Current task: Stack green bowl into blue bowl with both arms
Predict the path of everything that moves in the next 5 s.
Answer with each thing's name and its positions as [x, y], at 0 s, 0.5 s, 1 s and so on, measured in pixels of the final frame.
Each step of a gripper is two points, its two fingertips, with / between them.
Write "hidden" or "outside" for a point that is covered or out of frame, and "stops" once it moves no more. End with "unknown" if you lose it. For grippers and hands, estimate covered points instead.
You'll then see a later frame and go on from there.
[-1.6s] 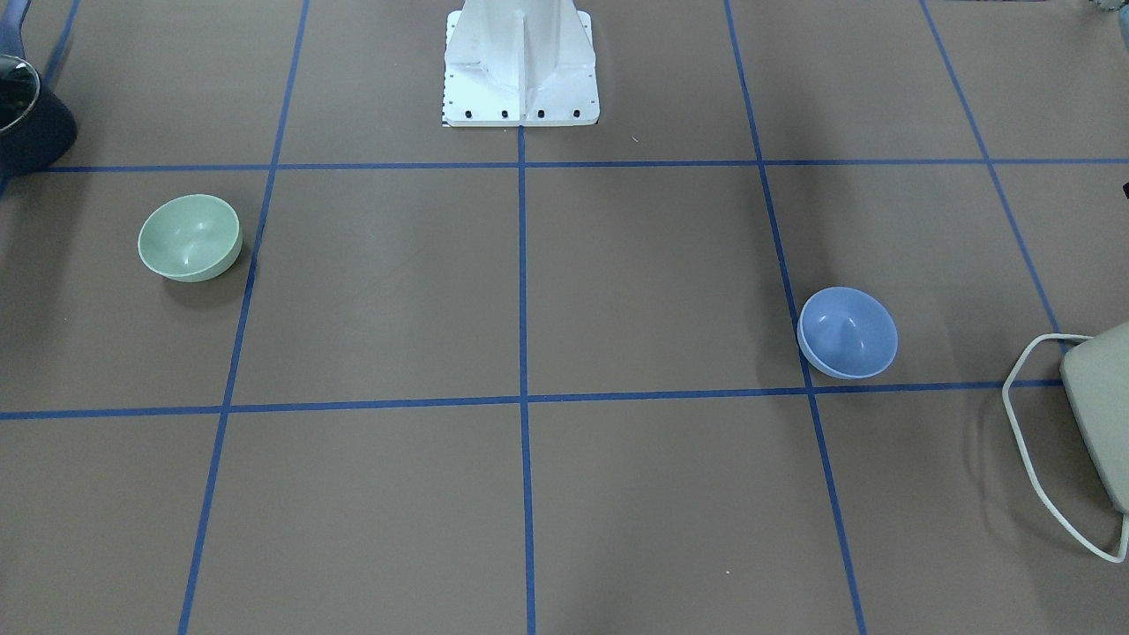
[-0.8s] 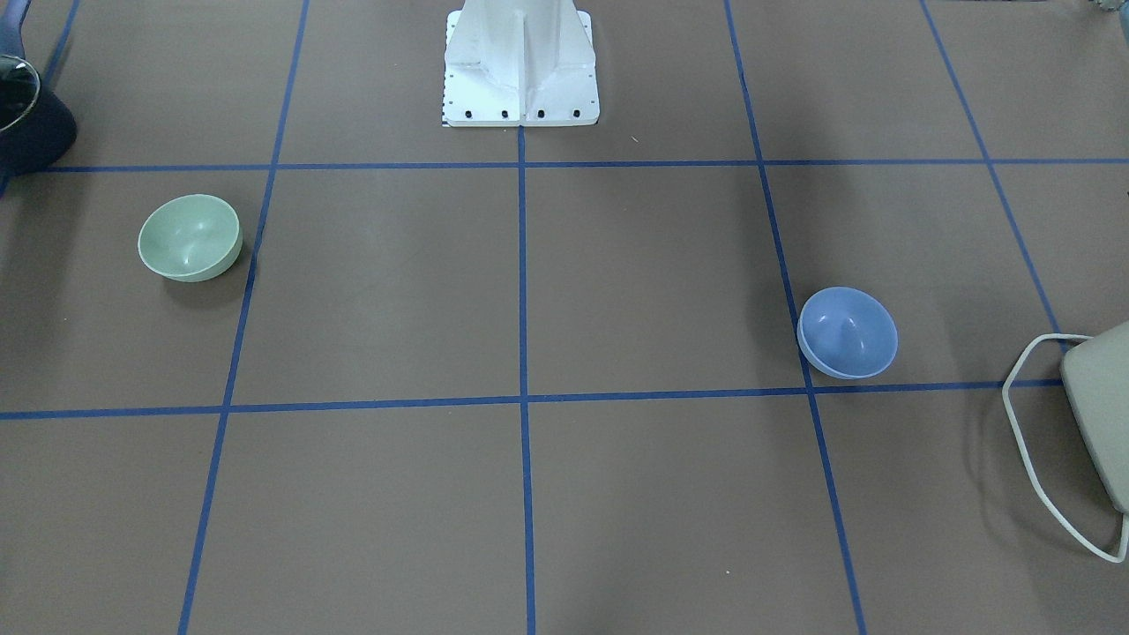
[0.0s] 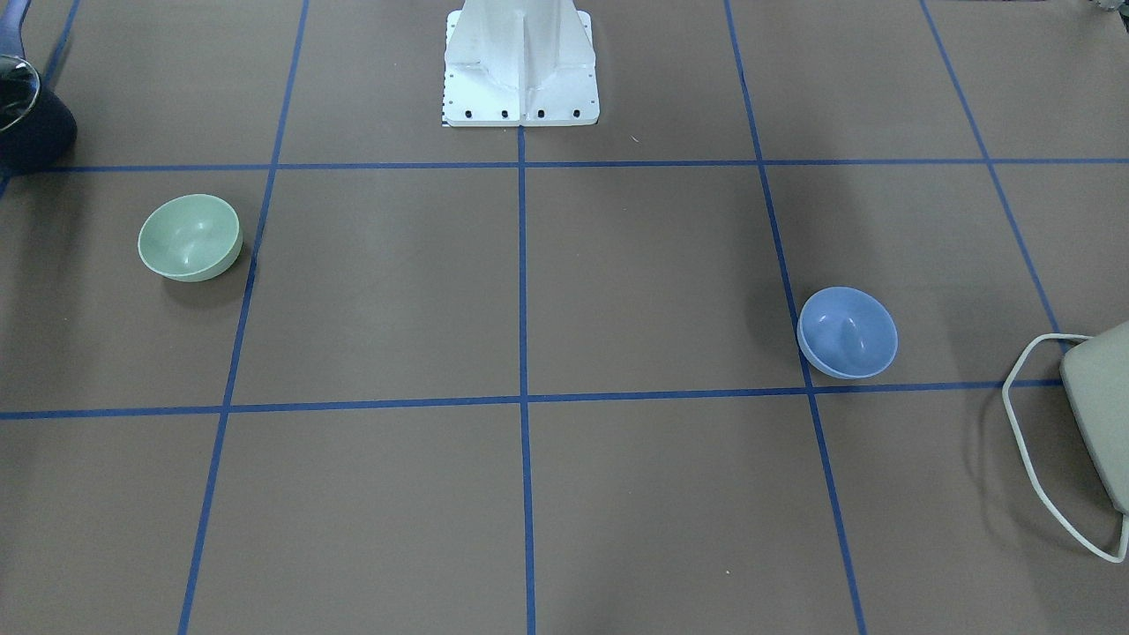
blue bowl: [847, 333] [847, 333] [847, 333] [840, 332] [818, 327] [796, 322] [746, 315] [647, 304] [548, 293] [516, 289] [518, 289]
robot's left gripper: outside [1090, 295]/[1025, 267] [1000, 312]/[940, 300] [936, 343]/[880, 333] [902, 354]/[868, 347] [869, 347]/[867, 346] [775, 326]/[773, 326] [626, 296]/[624, 295] [565, 294]/[563, 294] [570, 295]/[555, 293] [621, 277]/[557, 266]
robot's right gripper: outside [19, 301]/outside [61, 304]/outside [62, 305]/outside [62, 305]/outside [62, 306]/outside [63, 307]/outside stops

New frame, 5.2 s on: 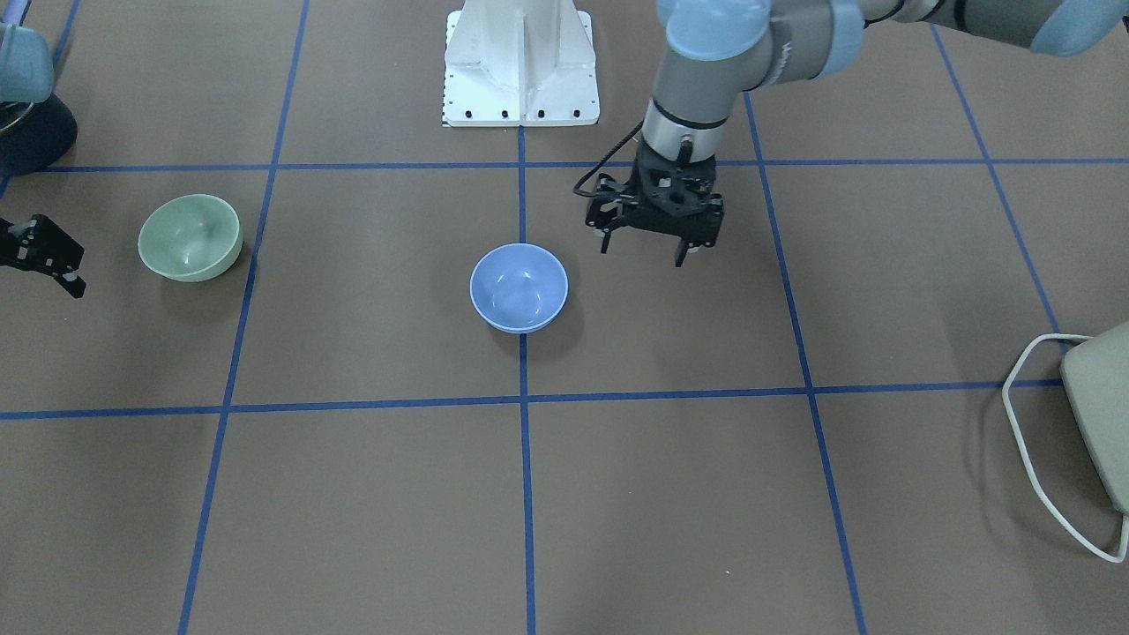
green bowl: [191, 238] [191, 238] [191, 238] [191, 238] [192, 238] [195, 236] [239, 238] [349, 247] [460, 256] [510, 268] [520, 277]
robot's left gripper: [694, 266]/[626, 252] [953, 287]/[873, 262] outside outside outside outside outside outside stops
robot's right gripper: [82, 290]/[2, 303] [125, 225]/[52, 239] [158, 208]/[90, 220] [155, 204]/[89, 216] [172, 239]/[116, 249] [159, 247]/[145, 250] [158, 242]/[155, 242] [230, 252]/[227, 252] [410, 253]/[406, 253] [467, 270]/[464, 270] [475, 270]/[472, 270]

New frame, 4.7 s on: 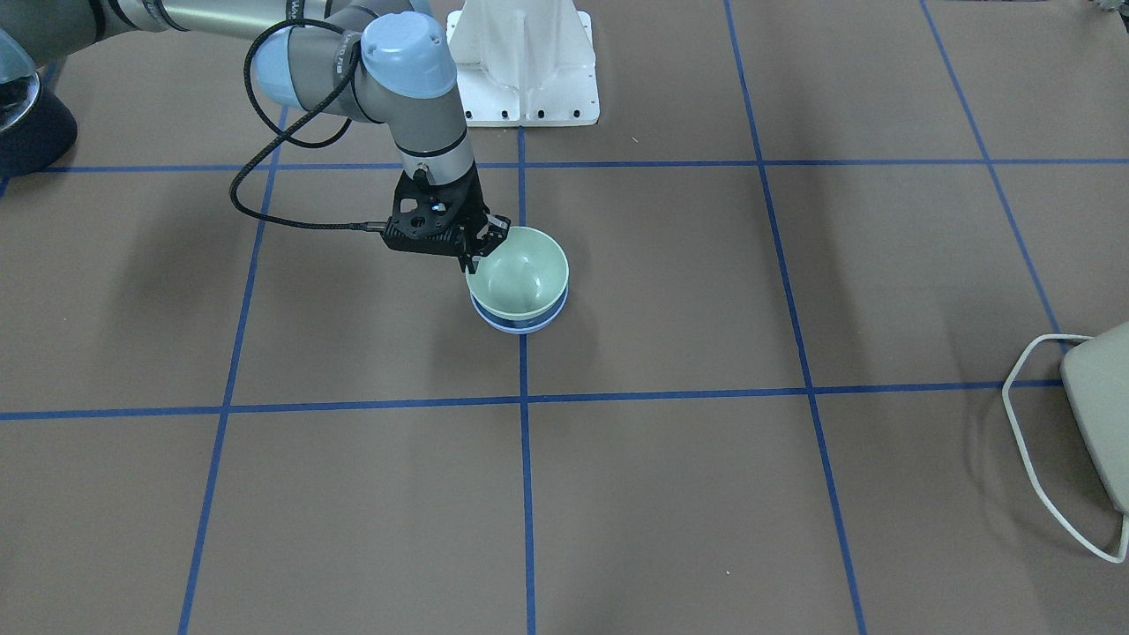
robot's right gripper: [472, 270]/[469, 270] [475, 271]/[472, 271] [476, 284]/[473, 284] [479, 286]/[476, 286] [492, 286]/[456, 283] [411, 329]/[344, 325] [207, 374]/[126, 382] outside outside outside outside

